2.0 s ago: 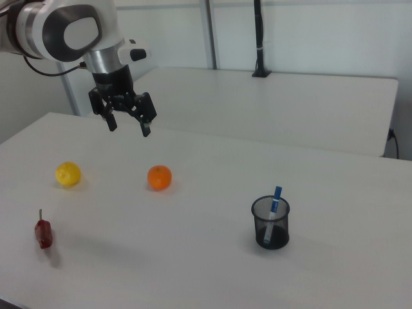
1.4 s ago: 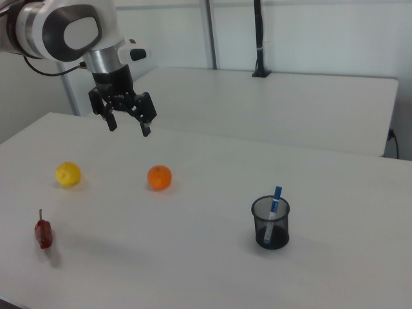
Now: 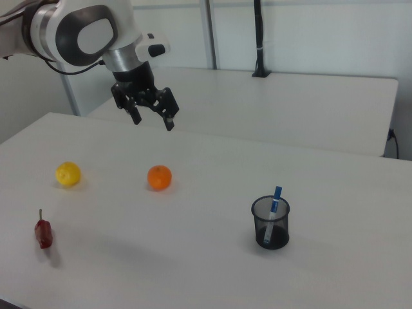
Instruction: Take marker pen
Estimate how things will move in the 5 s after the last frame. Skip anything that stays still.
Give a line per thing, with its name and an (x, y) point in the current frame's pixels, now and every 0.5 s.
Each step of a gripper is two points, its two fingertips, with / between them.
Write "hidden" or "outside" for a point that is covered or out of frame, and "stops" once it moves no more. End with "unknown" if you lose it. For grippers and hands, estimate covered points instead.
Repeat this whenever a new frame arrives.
blue and white marker pen: (272, 215) (272, 215) (272, 215) (272, 215) (272, 215) (272, 215) (272, 215) (273, 211) (276, 199) (278, 187) (267, 155)
gripper: (169, 129)/(139, 124) (203, 124)/(174, 118) (236, 132)/(207, 125) (264, 150)/(236, 141) (280, 174)/(256, 166) (285, 183)/(266, 177) (286, 189)/(271, 185) (284, 194)/(277, 192) (283, 192)/(278, 191) (286, 164)/(281, 163) (278, 128)/(272, 127)

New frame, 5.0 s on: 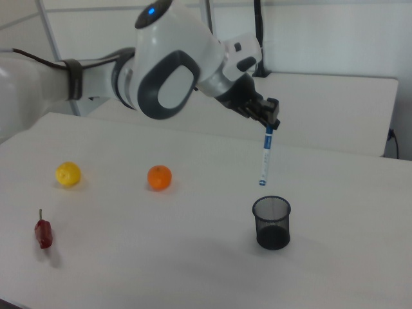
blue and white marker pen: (267, 153) (208, 160) (150, 168) (114, 178) (114, 194) (114, 210) (114, 221) (116, 222) (117, 224) stops
gripper: (276, 126)/(270, 125) (222, 117)/(216, 116) (157, 132)/(152, 131) (121, 166)/(115, 165) (121, 184)/(116, 183) (125, 197)/(120, 195) (129, 203)/(123, 202) (138, 202)/(115, 195) (135, 177)/(111, 167) (122, 146)/(98, 135) (125, 131)/(99, 119)

